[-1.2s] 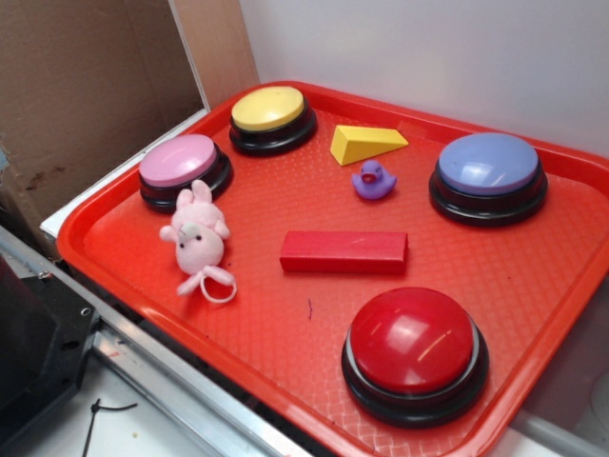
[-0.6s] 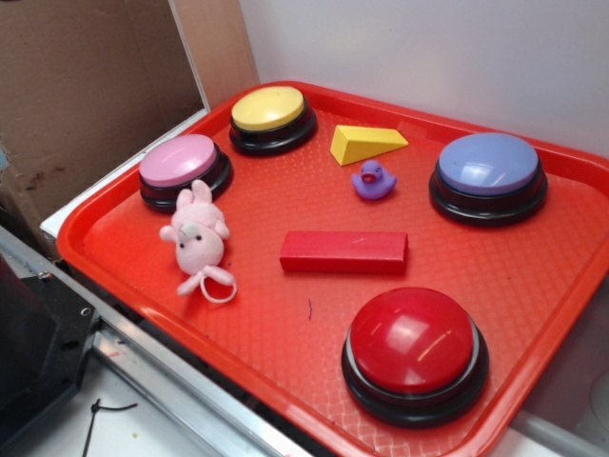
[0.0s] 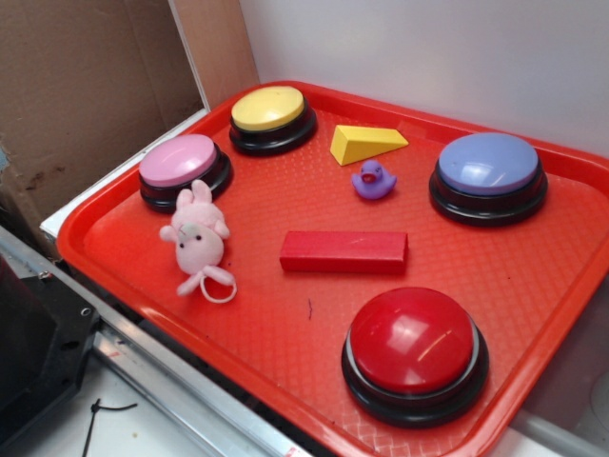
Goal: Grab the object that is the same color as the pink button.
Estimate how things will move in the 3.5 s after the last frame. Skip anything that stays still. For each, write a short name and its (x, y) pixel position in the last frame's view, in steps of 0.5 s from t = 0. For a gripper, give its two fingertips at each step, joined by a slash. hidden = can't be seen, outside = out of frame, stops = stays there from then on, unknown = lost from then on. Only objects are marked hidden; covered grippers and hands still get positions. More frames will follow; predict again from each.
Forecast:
pink plush bunny: (199, 239) (199, 239) (199, 239) (199, 239) (199, 247) (199, 258) (185, 232) (151, 152)
robot's right gripper: outside (54, 28)/(145, 31) (76, 38)/(158, 44) (134, 152)/(214, 161) (132, 195)/(202, 212) (168, 223)/(231, 245) (191, 241)/(238, 257) (173, 130)/(203, 150)

